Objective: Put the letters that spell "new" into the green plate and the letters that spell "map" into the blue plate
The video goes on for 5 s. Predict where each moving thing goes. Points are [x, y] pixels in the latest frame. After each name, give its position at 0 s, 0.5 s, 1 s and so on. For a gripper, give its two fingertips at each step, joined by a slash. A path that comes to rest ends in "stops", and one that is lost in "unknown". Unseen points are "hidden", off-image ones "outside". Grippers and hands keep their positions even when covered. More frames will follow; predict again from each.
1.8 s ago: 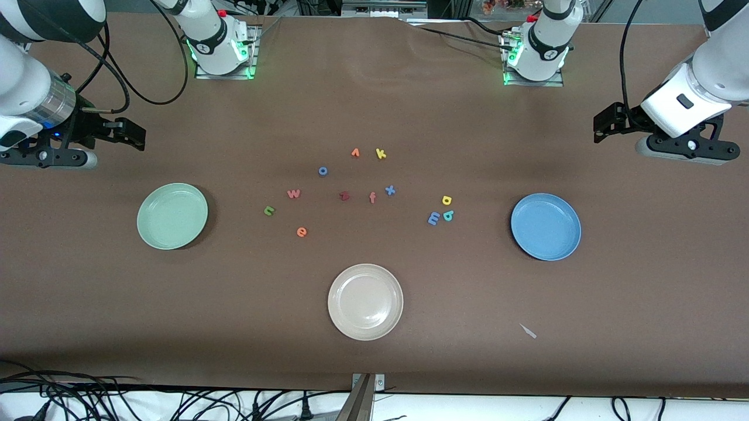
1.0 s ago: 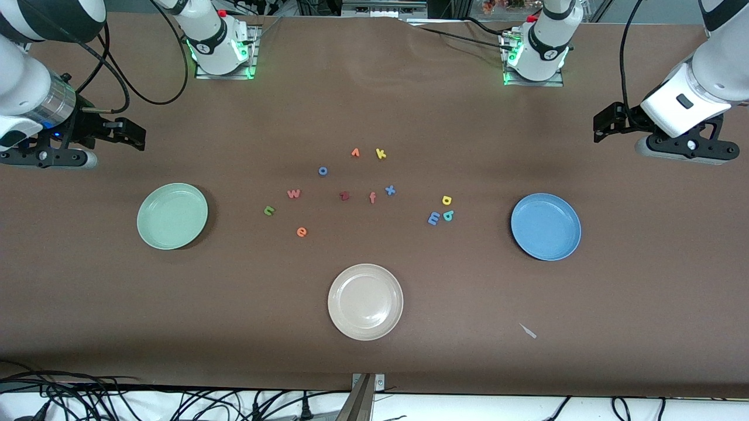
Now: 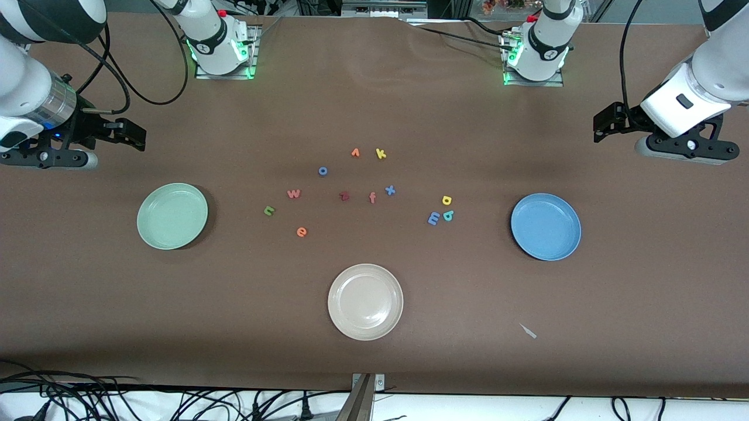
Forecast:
robot's left gripper: [596, 138]/[642, 144] [596, 138]/[642, 144] [596, 138]/[642, 144] [566, 145]/[610, 155] [474, 189]/[508, 204] [403, 201]/[430, 216] [402, 206]/[428, 221] [420, 215]/[442, 226] [425, 213]/[444, 223] [431, 216]/[438, 220] [432, 218]/[439, 222]
robot's right gripper: [97, 146]/[142, 148] [102, 150]/[147, 150] [115, 162]/[159, 160] [160, 184]/[199, 185] [221, 199]/[253, 207] [256, 192]/[281, 207] [256, 197]/[280, 211] [251, 199]/[274, 213] [252, 201]/[274, 214] [256, 204]/[275, 216] [259, 206]/[274, 215]

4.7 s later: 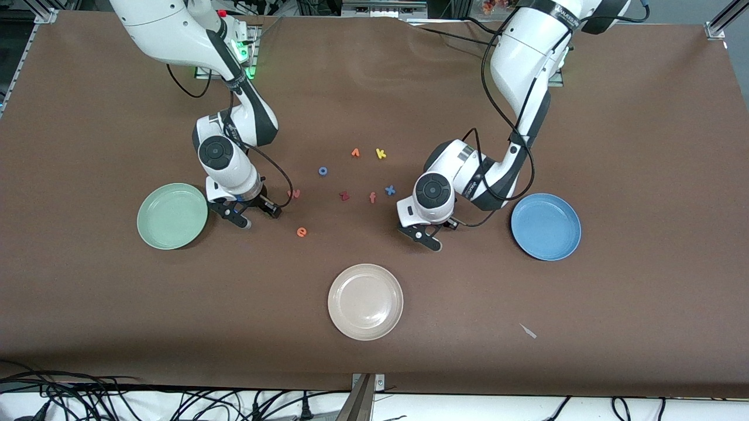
robot's left gripper: [431, 216]/[439, 220] [436, 221]/[444, 225] [471, 227]/[480, 231] [540, 237]/[549, 242] [564, 236]/[573, 241] [541, 229]/[549, 234] [521, 229]/[544, 245] [463, 216]/[493, 229] [442, 212]/[471, 218] [435, 209]/[464, 216] [434, 209]/[463, 216]
robot's right gripper: [258, 205]/[274, 216] [261, 206]/[275, 215] [264, 207]/[276, 214] [263, 208]/[274, 214] [264, 209]/[271, 213] [259, 207]/[267, 211] [204, 203]/[213, 205] [162, 187]/[171, 188] [155, 190]/[178, 193] [183, 189]/[214, 195] [241, 185]/[269, 198]

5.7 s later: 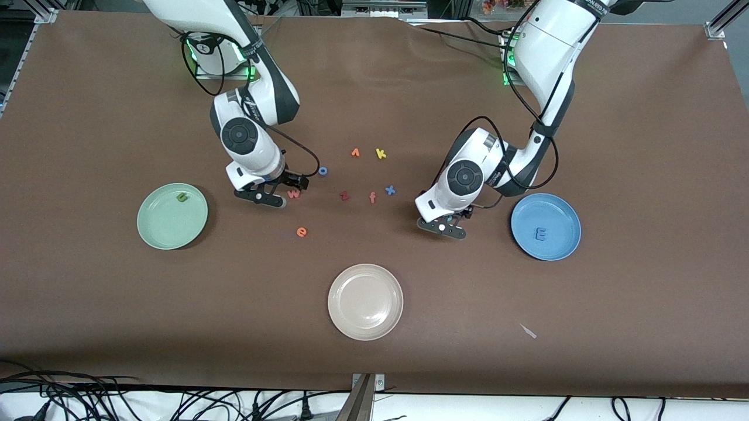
robot's left gripper: [427, 205]/[455, 213] [433, 207]/[456, 215] [440, 211]/[450, 214] [453, 214]/[461, 216] [523, 230]/[524, 230] [497, 227]/[511, 236] [463, 220]/[493, 238] [456, 229]/[484, 247] [448, 242]/[474, 258] [455, 244]/[470, 254] [468, 248]/[476, 252]
robot's right gripper: [271, 181]/[299, 188] [276, 188]/[305, 187] [277, 192]/[304, 190] [282, 193]/[301, 192] [283, 196]/[302, 195] [285, 197]/[301, 195] [285, 196]/[301, 195] [287, 197]/[300, 195] [286, 195]/[298, 194] [235, 207]/[248, 204] [170, 210]/[184, 207]

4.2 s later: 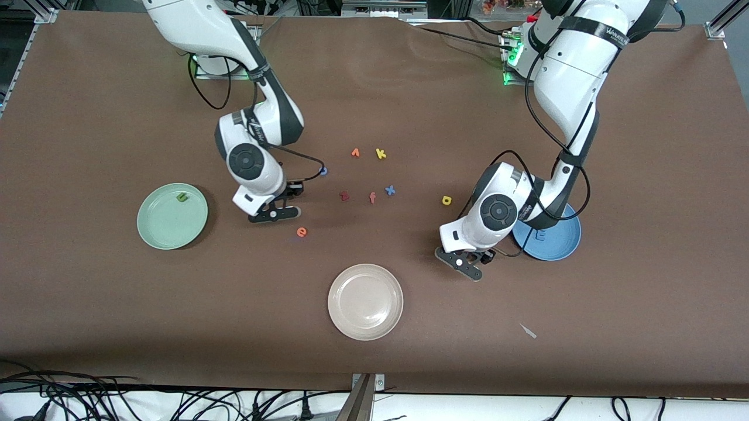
robot's left gripper: [450, 243]/[472, 257] [460, 248]/[469, 253] [486, 243]/[495, 248] [530, 231]/[539, 236] [504, 212]/[532, 227] [441, 194]/[472, 200] [434, 196]/[460, 201] [435, 197]/[460, 203] [439, 197]/[448, 199] [457, 202]/[466, 204] [530, 207]/[539, 212]
robot's right gripper: [277, 198]/[289, 196] [206, 209]/[219, 205] [158, 212]/[174, 209] [186, 216]/[217, 212] [241, 216]/[272, 219] [270, 226]/[300, 231] [280, 231]/[309, 237] [288, 232]/[311, 236] [293, 234]/[306, 236] stops

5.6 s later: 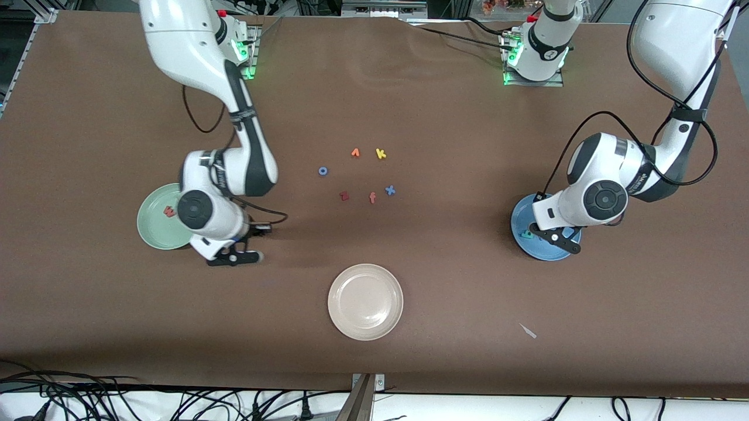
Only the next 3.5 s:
robot's left gripper: [542, 207]/[560, 216] [511, 205]/[542, 221] [503, 203]/[537, 219] [483, 194]/[518, 209] [506, 160]/[548, 174] [548, 173]/[595, 182] [581, 182]/[630, 188] [601, 177]/[648, 180]
robot's right gripper: [249, 234]/[259, 233] [193, 218]/[203, 216] [173, 216]/[191, 212] [178, 210]/[209, 205] [173, 193]/[208, 188] [115, 145]/[160, 142] [60, 122]/[108, 123] [67, 128]/[114, 129]

